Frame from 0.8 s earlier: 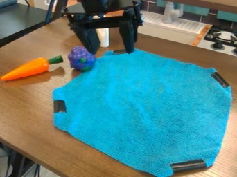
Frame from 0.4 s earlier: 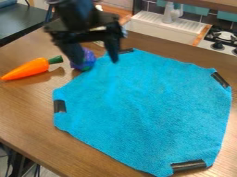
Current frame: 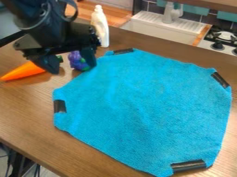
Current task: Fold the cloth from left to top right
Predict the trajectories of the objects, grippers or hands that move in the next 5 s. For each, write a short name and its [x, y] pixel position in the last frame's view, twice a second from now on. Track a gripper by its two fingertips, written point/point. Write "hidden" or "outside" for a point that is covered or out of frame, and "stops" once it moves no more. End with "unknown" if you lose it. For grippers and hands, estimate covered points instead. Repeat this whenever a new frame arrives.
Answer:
blue cloth with black tape: [145, 108] [145, 108] [145, 108] [145, 108] [145, 108] [145, 108] [145, 108] [145, 108] [145, 108] [146, 108] [148, 113]
black robot gripper: [55, 74]/[93, 67] [41, 96]/[75, 89] [39, 107]/[71, 101] [47, 107]/[59, 105] [42, 111]/[65, 105] [43, 111]/[64, 106] [44, 109]/[64, 103] [45, 108]/[66, 100] [47, 115]/[77, 105] [58, 109]/[70, 106] [63, 116]/[70, 114]

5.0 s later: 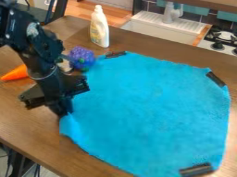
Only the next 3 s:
blue cloth with black tape: [148, 113] [161, 112] [171, 106] [175, 100] [181, 98] [187, 98] [187, 98]
black robot gripper: [63, 116]/[70, 114] [98, 93]/[105, 90] [139, 72]/[146, 68] [169, 62]/[175, 58] [189, 67]/[196, 64] [204, 72]/[214, 68] [203, 72]/[223, 63]

